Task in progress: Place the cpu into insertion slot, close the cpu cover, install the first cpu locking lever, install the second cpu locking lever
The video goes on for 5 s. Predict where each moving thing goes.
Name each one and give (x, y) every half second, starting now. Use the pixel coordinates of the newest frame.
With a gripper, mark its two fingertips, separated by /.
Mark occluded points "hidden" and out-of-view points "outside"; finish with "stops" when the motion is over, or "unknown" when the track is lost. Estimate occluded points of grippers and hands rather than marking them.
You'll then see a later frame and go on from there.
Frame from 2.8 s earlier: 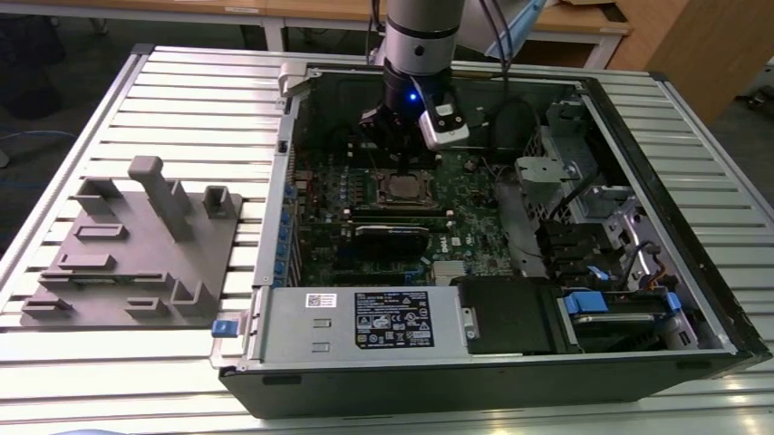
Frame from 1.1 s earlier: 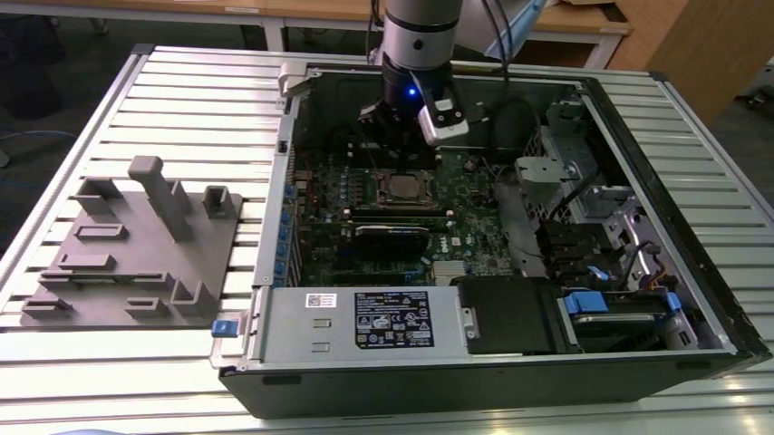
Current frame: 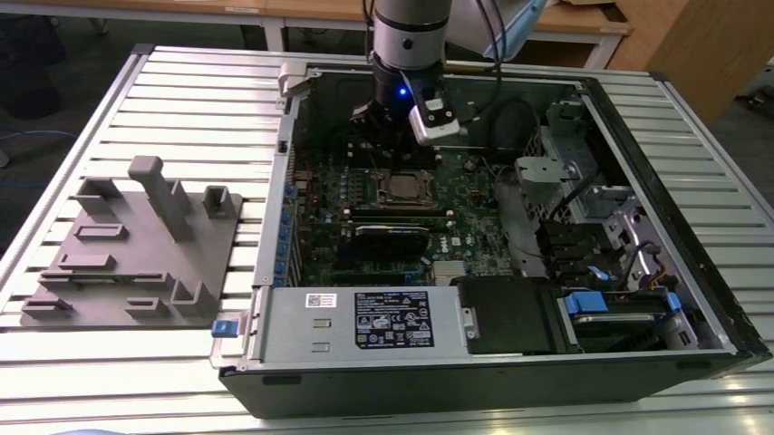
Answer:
gripper: (396, 170)/(395, 170) (396, 169)/(395, 169) (396, 164)/(396, 164) (396, 164)/(396, 164) (396, 164)/(396, 164) (393, 164)/(393, 164) (387, 164)/(387, 164) (382, 164)/(382, 164) (379, 163)/(378, 163) stops

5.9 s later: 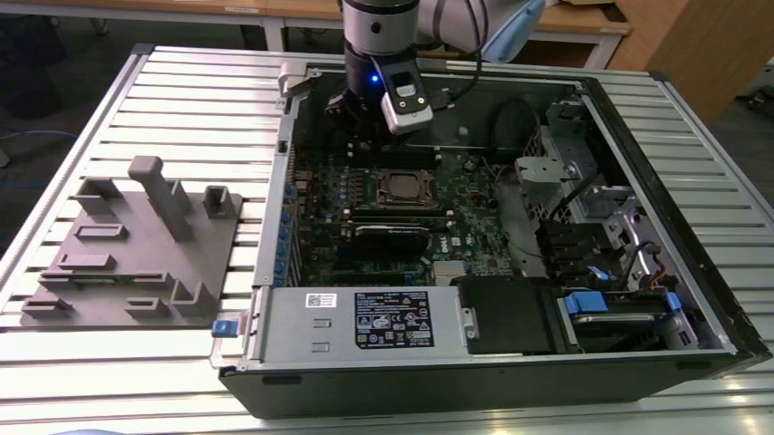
gripper: (376, 163)/(375, 163) (376, 162)/(375, 162) (374, 162)/(374, 162) (370, 162)/(369, 162) (367, 162)/(366, 162) (366, 162)/(366, 162) (363, 162)/(363, 162) stops

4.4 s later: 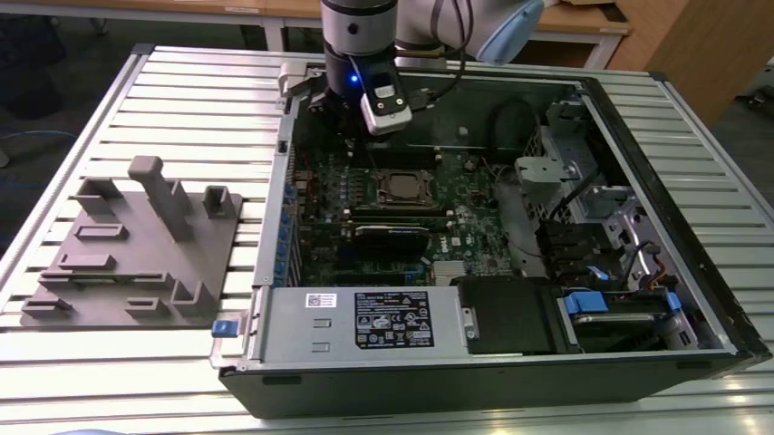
gripper: (361, 159)/(360, 159) (361, 159)/(360, 159) (360, 159)/(360, 159) (360, 157)/(360, 157) (357, 156)/(356, 156) (356, 150)/(356, 150) (356, 148)/(356, 148) (356, 145)/(356, 145) stops

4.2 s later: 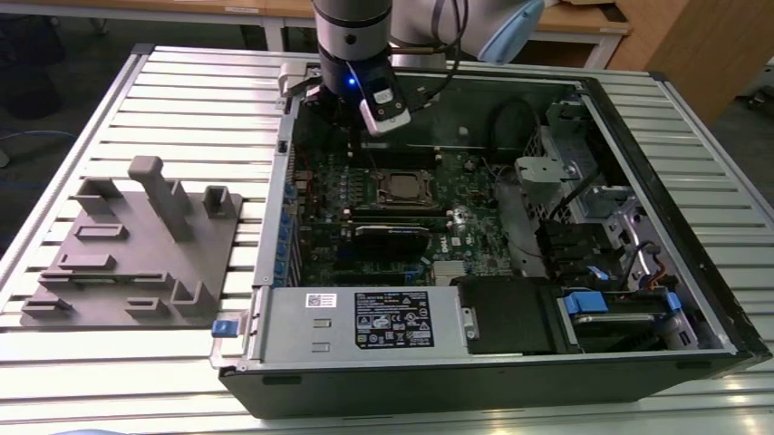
metal cpu locking lever: (371, 157) (373, 156) (375, 155) (377, 155) (383, 156) (388, 157) (394, 158) stops
gripper: (356, 142)/(356, 142) (357, 142)/(356, 142) (361, 142)/(360, 142) (367, 143)/(366, 143) (372, 144)/(372, 143) (379, 144)/(378, 144) (383, 145)/(382, 145) stops

